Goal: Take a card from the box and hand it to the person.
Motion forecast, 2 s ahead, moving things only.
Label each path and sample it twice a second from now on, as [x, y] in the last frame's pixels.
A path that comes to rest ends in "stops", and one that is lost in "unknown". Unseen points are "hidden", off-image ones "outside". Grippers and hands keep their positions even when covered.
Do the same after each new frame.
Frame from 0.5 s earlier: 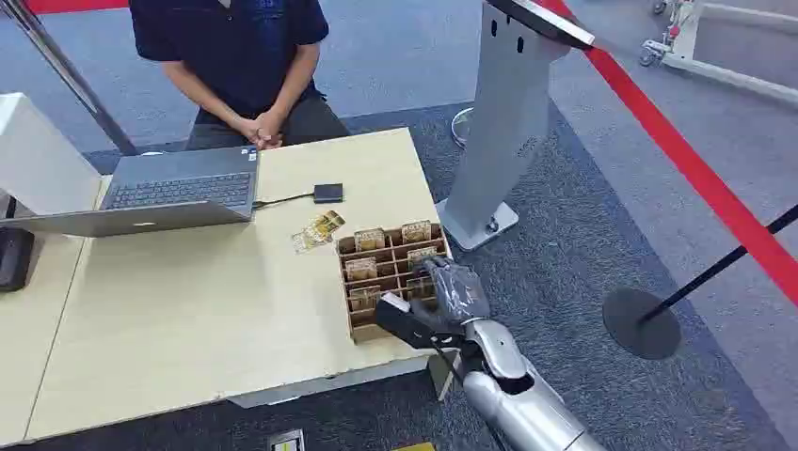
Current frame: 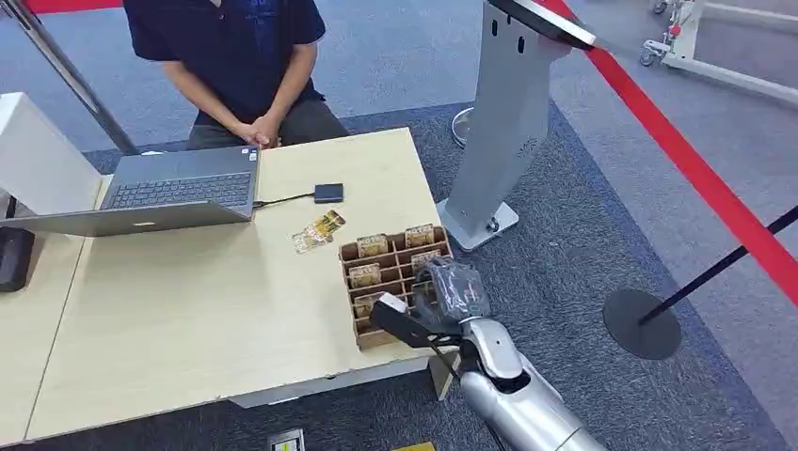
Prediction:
robot's right hand: [417, 296] [421, 295] [424, 301] [423, 304] [430, 309]

